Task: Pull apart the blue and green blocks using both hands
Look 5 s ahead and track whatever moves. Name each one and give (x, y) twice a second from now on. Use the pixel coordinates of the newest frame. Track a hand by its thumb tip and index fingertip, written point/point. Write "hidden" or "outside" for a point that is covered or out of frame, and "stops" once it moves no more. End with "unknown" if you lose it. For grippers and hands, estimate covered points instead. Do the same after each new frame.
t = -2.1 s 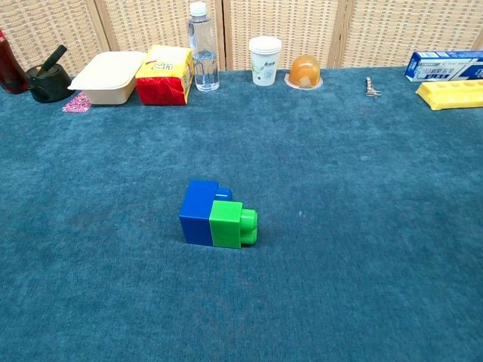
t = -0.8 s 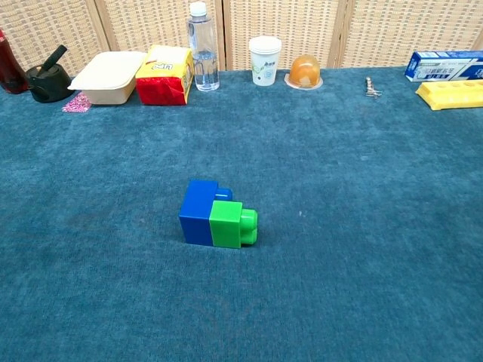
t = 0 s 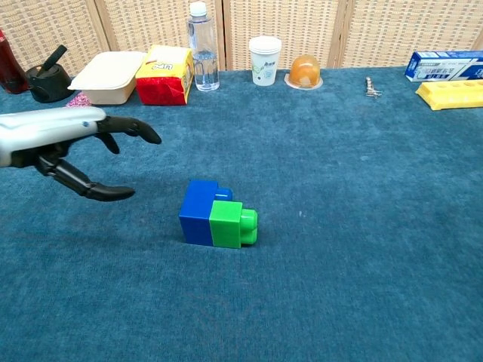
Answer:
blue block: (203, 213) (203, 213) (203, 213) (211, 208) (228, 168) (252, 126) (286, 105) (308, 102) (320, 106) (330, 114) (340, 114)
green block: (232, 224) (232, 224) (232, 224) (240, 219) (258, 181) (284, 138) (319, 117) (342, 115) (354, 119) (363, 127) (374, 127)
left robot hand: (133, 192)/(159, 142) (171, 216)/(201, 175) (188, 225)/(214, 183) (202, 219)/(219, 178) (218, 176)/(237, 136) (242, 130)/(261, 93) (277, 105)/(296, 70) (302, 101)/(318, 67) (317, 106)/(330, 72) (329, 116)/(337, 80) (340, 116)/(345, 80)
right robot hand: outside outside outside outside outside outside (442, 142)/(424, 93) (409, 143)/(394, 93) (396, 141)/(388, 102) (393, 144)/(387, 107) (384, 145)/(387, 105)

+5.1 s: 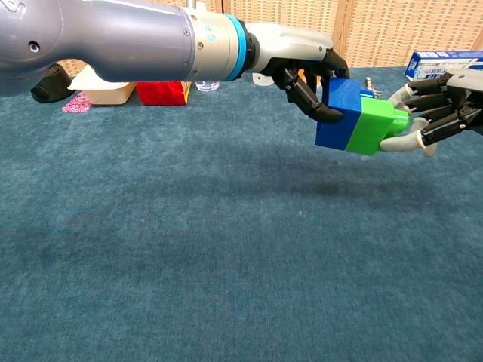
blue block: (342, 114) (343, 112) (347, 107) (350, 106) (350, 106) (344, 101) (319, 95) (282, 115) (277, 140) (276, 154) (271, 155)
green block: (377, 127) (375, 125) (380, 121) (385, 117) (388, 115) (397, 116) (406, 136) (387, 199) (343, 279) (331, 303) (331, 303)
left robot hand: (342, 116)/(347, 80) (343, 115)/(350, 78) (350, 111)/(353, 74) (350, 110)/(351, 74) (348, 109)/(350, 73) (341, 104)/(343, 68) (313, 97)/(317, 62) (274, 118)/(281, 84) (269, 143)/(277, 109) (269, 156)/(275, 124) (266, 153)/(268, 126)
right robot hand: (382, 146)/(387, 105) (378, 143)/(383, 103) (377, 141)/(387, 98) (377, 135)/(394, 96) (381, 133)/(402, 95) (393, 133)/(416, 96) (411, 149)/(430, 115) (415, 183)/(416, 154) (434, 165)/(422, 134) (448, 147)/(437, 116) (453, 143)/(441, 113)

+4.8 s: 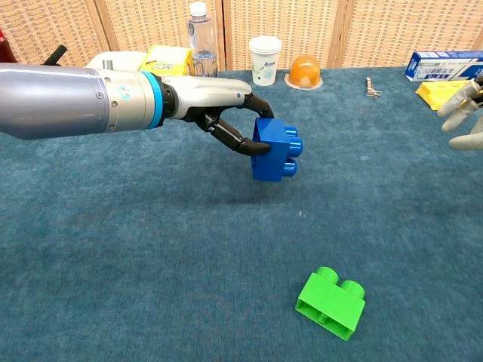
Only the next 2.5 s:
blue block: (275, 149) (259, 168) (244, 183) stops
left robot hand: (269, 149)/(272, 120) (269, 150)/(269, 126) (251, 133)/(256, 103) (172, 114)/(184, 68) (104, 109)/(116, 58) outside
right robot hand: (451, 143)/(439, 113) (454, 143)/(442, 113) (453, 142)/(442, 111) (455, 142)/(444, 108) (460, 145)/(449, 107) outside

